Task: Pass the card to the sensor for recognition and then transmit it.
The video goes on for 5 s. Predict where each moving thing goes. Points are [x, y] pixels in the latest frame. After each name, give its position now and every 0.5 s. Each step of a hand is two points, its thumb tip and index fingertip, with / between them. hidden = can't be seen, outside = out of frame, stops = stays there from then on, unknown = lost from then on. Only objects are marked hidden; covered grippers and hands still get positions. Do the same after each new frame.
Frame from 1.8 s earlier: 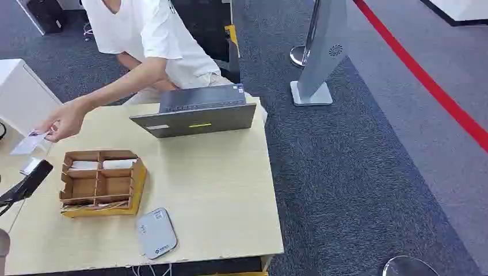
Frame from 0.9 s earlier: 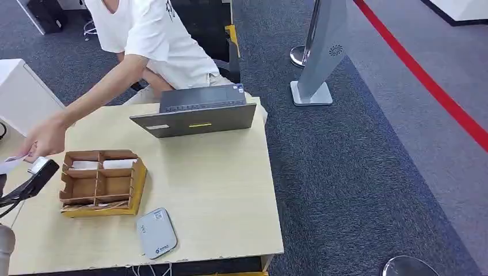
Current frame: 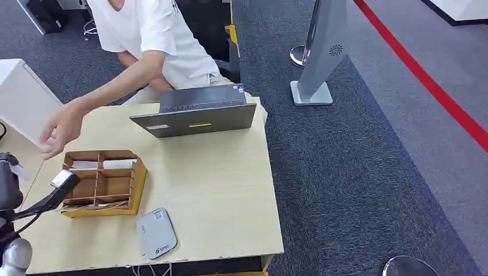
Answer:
white ID card: [17, 171] [77, 179] [127, 187] [140, 199] [149, 217] [150, 224] [148, 226] [146, 227] [148, 229] [135, 214] [122, 199]
robot hand: [13, 169]/[13, 159] [73, 177]/[73, 166] [123, 185]/[123, 174] [135, 195]/[137, 184] [146, 210]/[148, 199] [149, 217]/[151, 205] [144, 220]/[146, 209] [141, 221]/[143, 212] [143, 224]/[146, 215] [130, 210]/[132, 200] [117, 195]/[118, 186]
human hand on the right: [40, 141]/[43, 152] [110, 105]/[112, 117] [166, 78]/[167, 90] [167, 84]/[165, 94] [155, 90]/[151, 100] [147, 92]/[142, 102] [148, 89]/[144, 100] [146, 91]/[141, 101] stops
human hand on the left: [174, 88]/[172, 95] [174, 82]/[174, 91] [173, 79]/[174, 89] [169, 85]/[167, 95] [157, 91]/[152, 102] [151, 93]/[145, 103] [155, 91]/[149, 101] [150, 92]/[143, 103] stops

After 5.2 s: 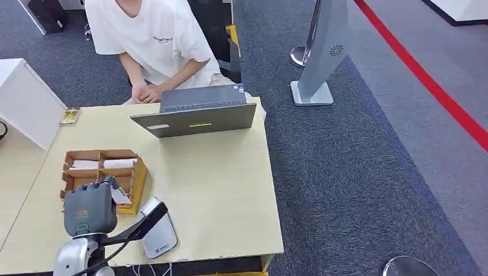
white ID card: [117, 194] [90, 153] [80, 124] [71, 95] hidden hidden hidden [131, 119] [138, 114] stops
robot hand: [113, 191]/[113, 181] [83, 150]/[82, 138] [72, 122]/[70, 108] [61, 93]/[59, 77] [99, 126]/[97, 94] [134, 164]/[132, 117] [129, 203]/[124, 156] [123, 237]/[117, 189] [105, 248]/[94, 199] [93, 253]/[79, 204] [74, 252]/[55, 205]
human hand on the right: [145, 91]/[139, 101] [131, 89]/[127, 98] [103, 91]/[98, 96] [75, 92]/[68, 95] [100, 98]/[96, 106] [125, 103]/[125, 116] [125, 103]/[127, 114] [125, 102]/[130, 111] [131, 100]/[135, 108] [130, 101]/[134, 109] [132, 91]/[133, 104]
human hand on the left: [149, 92]/[143, 103] [152, 92]/[146, 102] [153, 93]/[147, 102] [154, 94]/[149, 102] stops

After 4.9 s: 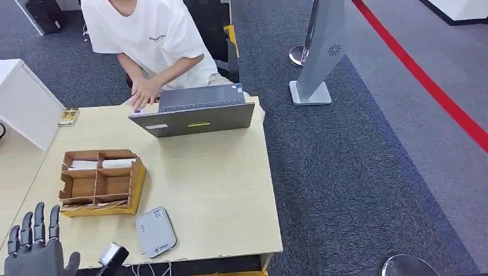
robot hand: [75, 252]/[56, 205] [68, 252]/[44, 206] [68, 249]/[43, 205] [75, 244]/[50, 201] [91, 234]/[71, 190] [106, 224]/[91, 182] [108, 221]/[95, 180] [110, 219]/[98, 177] [113, 216]/[102, 174] [116, 213]/[106, 170] [117, 207]/[112, 178]
human hand on the right: [132, 93]/[133, 106] [136, 76]/[133, 88] [138, 80]/[136, 95] [138, 82]/[137, 99] stops
human hand on the left: [155, 90]/[151, 101] [159, 88]/[153, 98] [151, 89]/[145, 101] [147, 90]/[140, 102] stops

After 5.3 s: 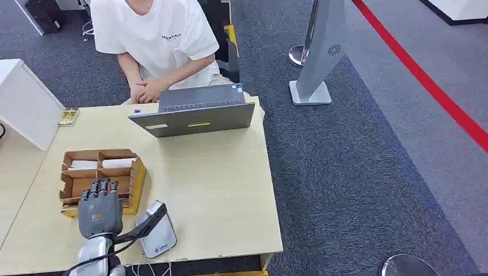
robot hand: [117, 203]/[115, 182] [118, 202]/[119, 188] [117, 201]/[117, 187] [127, 203]/[127, 188] [133, 204]/[134, 190] [135, 204]/[136, 189] [142, 204]/[137, 177] [143, 207]/[135, 170] [131, 215]/[121, 172] [107, 223]/[92, 180] [97, 222]/[78, 179]

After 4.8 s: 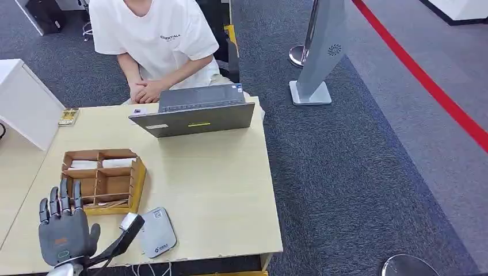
gold patterned card: [111, 204] [111, 204] [111, 204] [111, 204] [111, 204] [111, 204] [112, 204] [113, 203] [114, 201] [121, 195] [140, 177]
robot hand: [96, 223]/[78, 181] [97, 220]/[79, 178] [98, 216]/[80, 175] [106, 217]/[90, 176] [111, 218]/[95, 175] [111, 215]/[95, 174] [109, 211]/[94, 172] [108, 207]/[102, 184] [108, 204]/[108, 193] [116, 197]/[116, 185] [135, 178]/[135, 167]
human hand on the right: [136, 84]/[136, 100] [136, 84]/[136, 100] [136, 84]/[136, 100] [136, 84]/[135, 100] [136, 84]/[135, 101] [136, 84]/[135, 101] [136, 84]/[135, 101] [136, 84]/[135, 101] [134, 81]/[132, 96] [119, 75]/[115, 85] [111, 104]/[103, 110]

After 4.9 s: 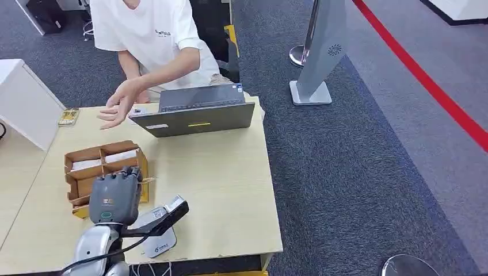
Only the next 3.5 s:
gold patterned card: [141, 181] [122, 150] [71, 94] [80, 108] [98, 112] [113, 116] [118, 114] [120, 114]
robot hand: [137, 182]/[137, 171] [116, 152]/[115, 141] [63, 97]/[58, 82] [66, 110]/[57, 86] outside outside outside outside
human hand on the right: [107, 105]/[100, 112] [114, 90]/[106, 97] [73, 63]/[78, 79] [83, 103]/[79, 108] [99, 106]/[96, 113] [112, 108]/[110, 116] [127, 98]/[127, 107] [136, 95]/[139, 106]

